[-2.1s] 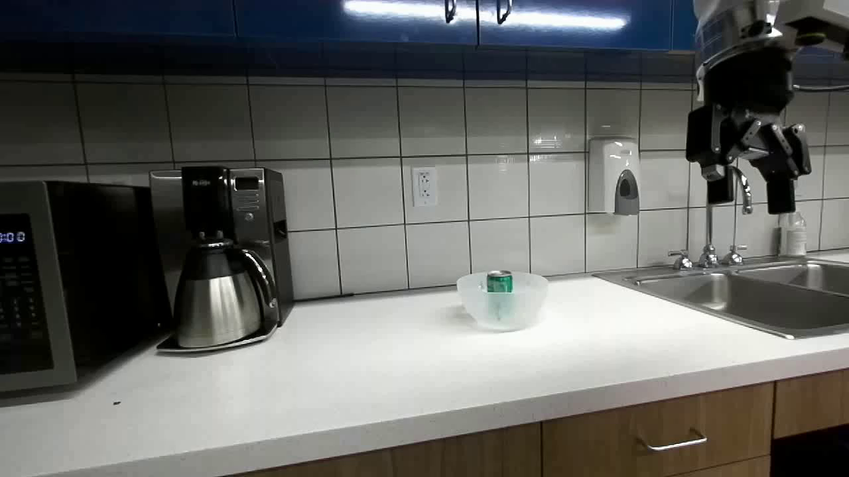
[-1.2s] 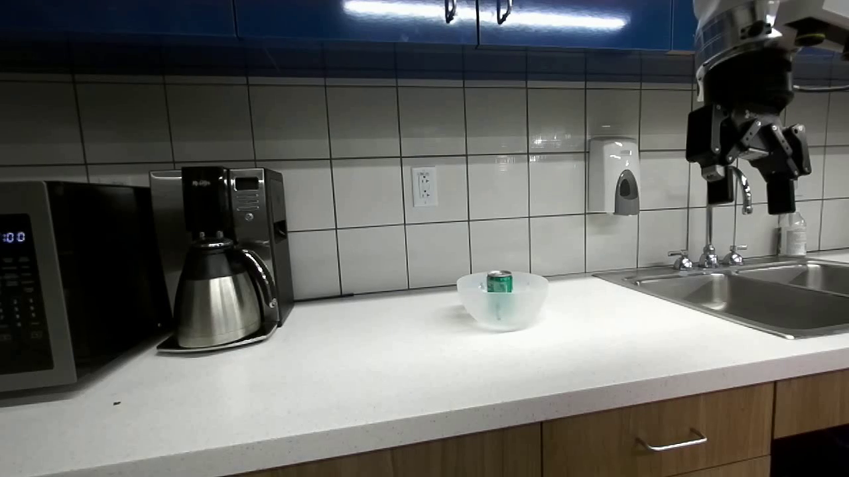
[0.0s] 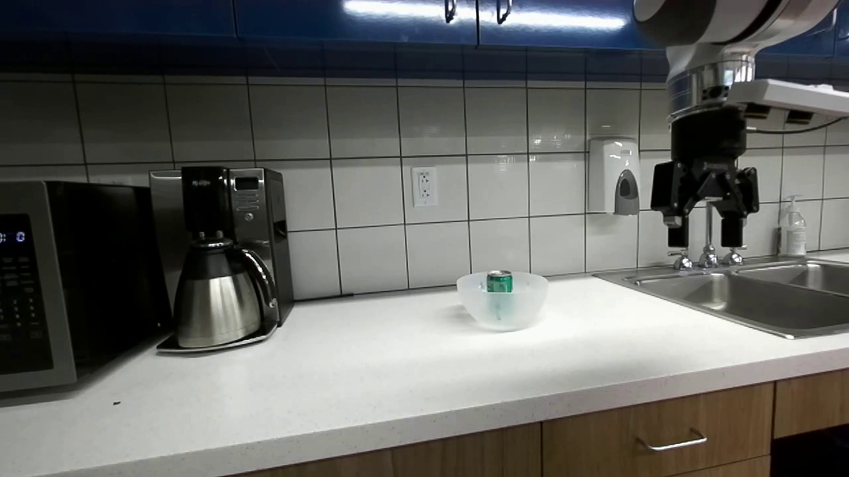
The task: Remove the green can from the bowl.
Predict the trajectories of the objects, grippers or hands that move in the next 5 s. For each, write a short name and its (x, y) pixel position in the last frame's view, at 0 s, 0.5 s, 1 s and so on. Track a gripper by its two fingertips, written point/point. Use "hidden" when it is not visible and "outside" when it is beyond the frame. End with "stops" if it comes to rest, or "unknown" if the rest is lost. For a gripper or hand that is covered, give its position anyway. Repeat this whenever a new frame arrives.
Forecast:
gripper: (729, 246)/(683, 247) (665, 259)/(624, 265) (616, 262)/(577, 268) (575, 264)/(538, 269) (548, 268)/(514, 273) (532, 270)/(499, 274) (518, 277)/(486, 281) (512, 281)/(480, 285) (516, 282)/(485, 288) (520, 283)/(489, 289) (520, 288)/(489, 295)

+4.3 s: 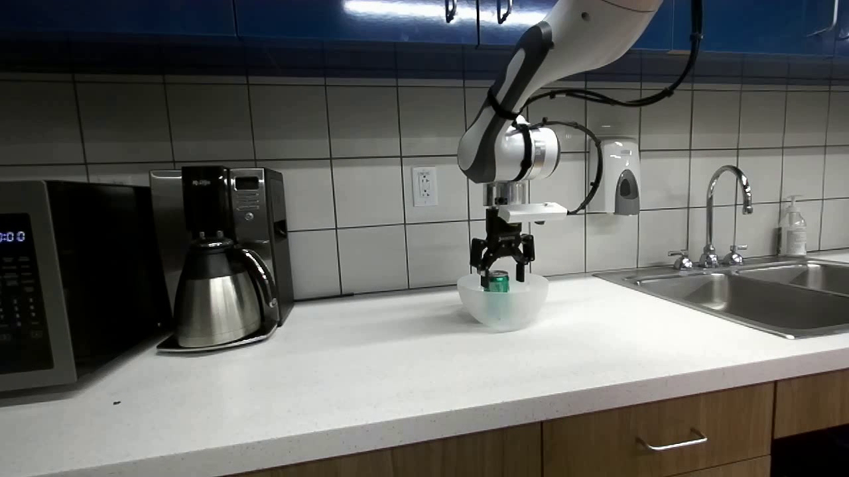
green soda can: (497, 295) (497, 295) (497, 295) (497, 295) (497, 295) (497, 295) (498, 295) (498, 295) (498, 293) (490, 280) (482, 258)
gripper: (519, 281)/(488, 288) (521, 286)/(490, 293) (519, 288)/(489, 295) (519, 288)/(489, 295) (519, 288)/(489, 295) (518, 290)/(487, 297) (515, 291)/(485, 298) (510, 295)/(489, 300) (511, 293)/(490, 298) (504, 281)/(484, 286) (489, 256)/(467, 261)

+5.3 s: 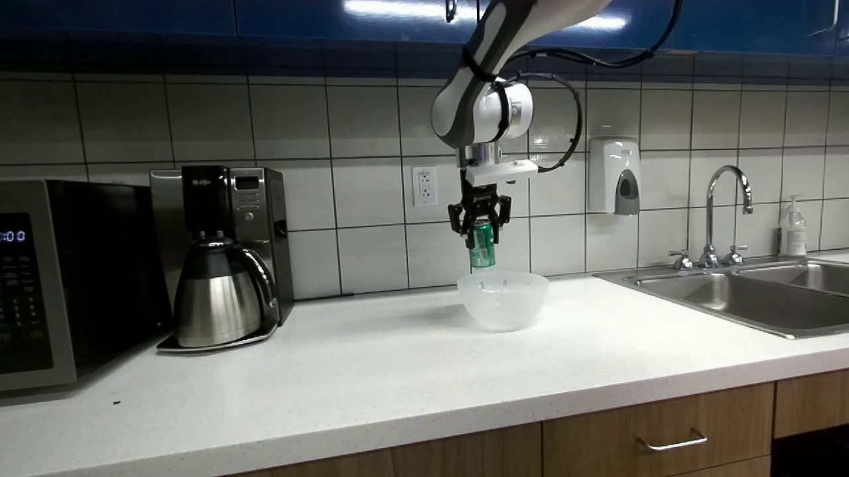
green soda can: (482, 245) (499, 237) (519, 231) (558, 240) (589, 254) (600, 277) (611, 299) (616, 316) stops
gripper: (494, 243)/(471, 249) (507, 233)/(484, 240) (532, 228)/(506, 236) (575, 236)/(547, 245) (611, 252)/(581, 260) (638, 282)/(606, 289) (637, 303)/(606, 308) (634, 317)/(603, 322) (634, 314)/(595, 321) (622, 290)/(579, 298) (620, 260)/(577, 269)

